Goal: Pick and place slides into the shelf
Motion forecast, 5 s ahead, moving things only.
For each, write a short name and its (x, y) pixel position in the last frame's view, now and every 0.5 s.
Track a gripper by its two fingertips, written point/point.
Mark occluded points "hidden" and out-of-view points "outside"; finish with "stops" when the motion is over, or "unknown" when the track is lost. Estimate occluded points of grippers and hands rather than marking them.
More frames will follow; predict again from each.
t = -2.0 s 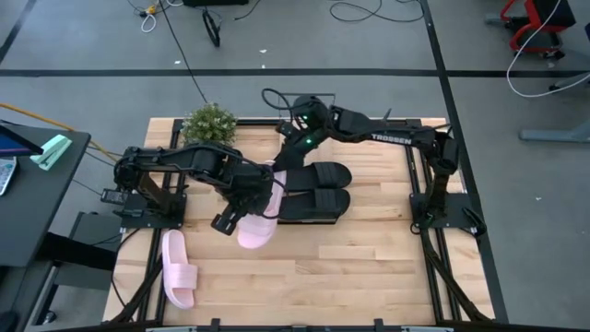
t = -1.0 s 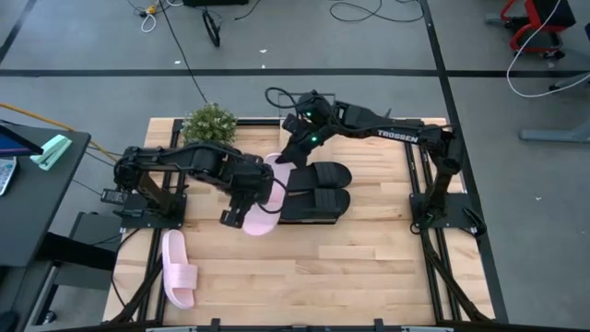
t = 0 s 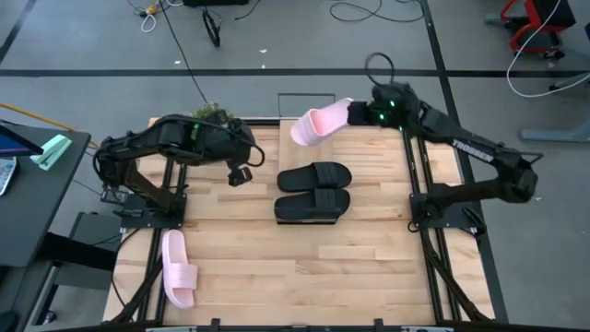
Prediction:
pink slide sandal: (323, 122) (313, 133) (303, 143) (299, 150) (300, 152) stops
robot's left gripper: (245, 143)/(248, 151) (251, 138)/(255, 147) (251, 139)/(255, 146) (252, 138)/(256, 146) (252, 138)/(256, 146) (253, 138)/(256, 145) (254, 138)/(258, 145) (254, 138)/(258, 145) (254, 159)/(257, 166) (245, 195)/(247, 200) (243, 211)/(245, 216)
robot's right gripper: (348, 108)/(350, 108) (338, 124)/(340, 125) (327, 129)/(329, 130) (322, 140)/(324, 141) (327, 144)/(329, 145) (330, 147)/(333, 147) (329, 147)/(335, 148) (331, 144)/(340, 145) (339, 129)/(348, 127) (337, 147)/(340, 141) (330, 179)/(330, 168)

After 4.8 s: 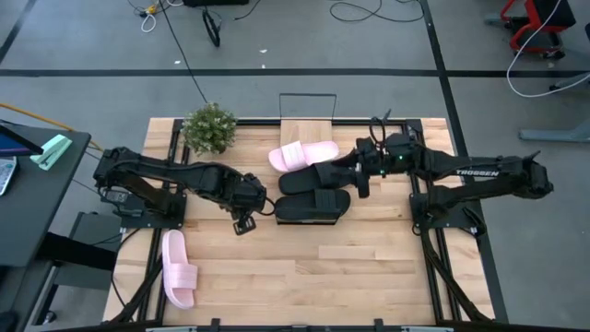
pink slide sandal: (179, 269) (179, 269) (179, 269) (179, 269) (179, 269) (182, 271) (185, 274) (188, 277) stops
robot's left gripper: (245, 204)/(247, 209) (236, 229)/(240, 235) (197, 255)/(201, 264) (183, 256)/(186, 261) (183, 257)/(185, 263) (182, 257)/(184, 263) (183, 265)/(185, 270) (179, 270)/(181, 276) (180, 272)/(182, 278) (191, 267)/(195, 273) (198, 267)/(200, 273)
robot's right gripper: (330, 173)/(331, 163) (330, 183)/(330, 171) (331, 197)/(330, 185) (327, 224)/(326, 213) (312, 259)/(312, 248) (292, 272)/(293, 256) stops

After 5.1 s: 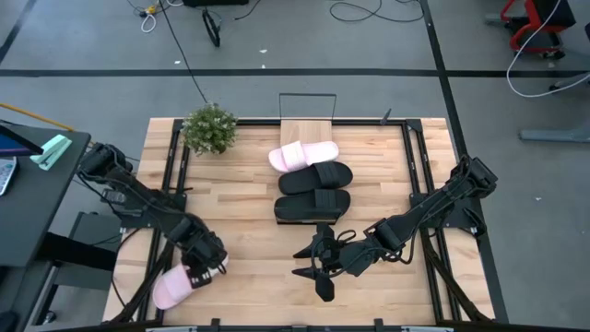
pink slide sandal: (189, 279) (189, 278) (189, 278) (189, 278) (193, 274) (199, 269) (213, 262) (234, 255) (250, 255) (251, 251) (252, 248)
robot's left gripper: (195, 270)/(197, 277) (187, 280)/(179, 292) (189, 270)/(181, 281) (191, 271)/(182, 281) (184, 278)/(180, 283) (185, 278)/(184, 278) (199, 271)/(199, 271) (222, 269)/(222, 270) (236, 262)/(235, 263) (239, 257)/(238, 257) (240, 257)/(239, 258)
robot's right gripper: (292, 272)/(294, 257) (294, 272)/(295, 257) (292, 269)/(293, 254) (291, 267)/(292, 252) (292, 267)/(293, 252) (298, 259)/(300, 245) (303, 224)/(306, 212) (290, 222)/(294, 209) (287, 226)/(289, 214) (278, 231)/(282, 220) (273, 218)/(276, 211)

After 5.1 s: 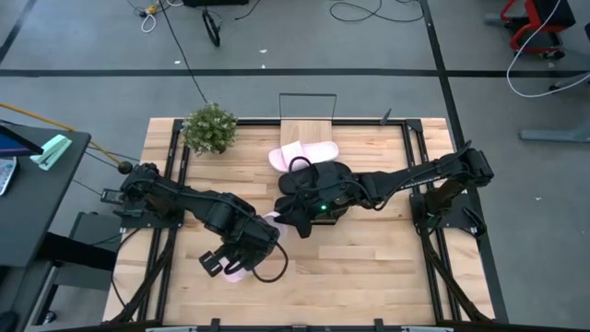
pink slide sandal: (253, 247) (254, 246) (255, 243) (258, 222) (273, 150) (292, 114) (291, 115) (296, 115) (300, 118) (302, 123) (302, 127)
robot's left gripper: (240, 258)/(240, 258) (241, 257)/(241, 258) (247, 248)/(244, 251) (249, 220)/(244, 229) (240, 172)/(242, 182) (238, 145)/(244, 152) (235, 115)/(242, 119) (257, 105)/(261, 108) (288, 101)/(289, 102) (301, 115)/(301, 115) (301, 111)/(301, 111)
robot's right gripper: (274, 219)/(276, 212) (272, 221)/(275, 214) (271, 218)/(272, 215) (274, 211)/(275, 209) (297, 132)/(299, 131) (317, 99)/(319, 99) (314, 100)/(316, 100) (317, 97)/(319, 97) (321, 109)/(323, 110) (325, 112)/(327, 113) (323, 115)/(325, 117)

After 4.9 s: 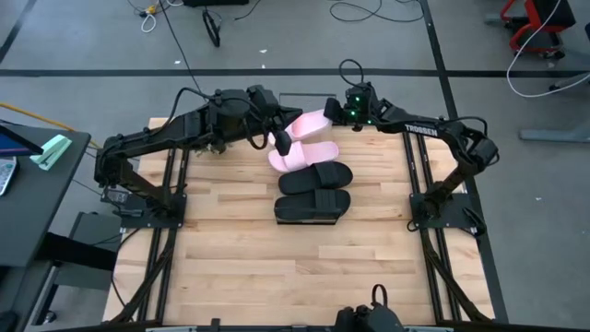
robot's right gripper: (324, 114)/(326, 115) (325, 119)/(327, 120) (328, 122)/(330, 122) (329, 125)/(333, 126) (329, 125)/(334, 126) (329, 124)/(336, 126) (331, 124)/(336, 125) (332, 125)/(338, 125) (334, 123)/(339, 122) (333, 136)/(334, 136) (340, 144)/(340, 144)

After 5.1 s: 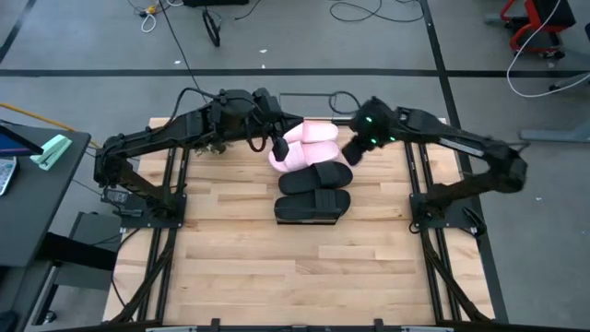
robot's left gripper: (303, 120)/(303, 121) (291, 156)/(291, 156) (277, 158)/(277, 158) (248, 167)/(248, 167) (234, 168)/(234, 168) (228, 168)/(228, 168) (230, 178)/(230, 178) (233, 187)/(234, 187) stops
robot's right gripper: (345, 146)/(345, 146) (359, 163)/(359, 163) (363, 176)/(363, 176) (360, 180)/(360, 180) (359, 178)/(359, 178) (359, 178)/(360, 178) (359, 178)/(360, 178) (359, 178)/(360, 178) (366, 175)/(366, 175) (376, 185)/(376, 185) (378, 189)/(378, 189)

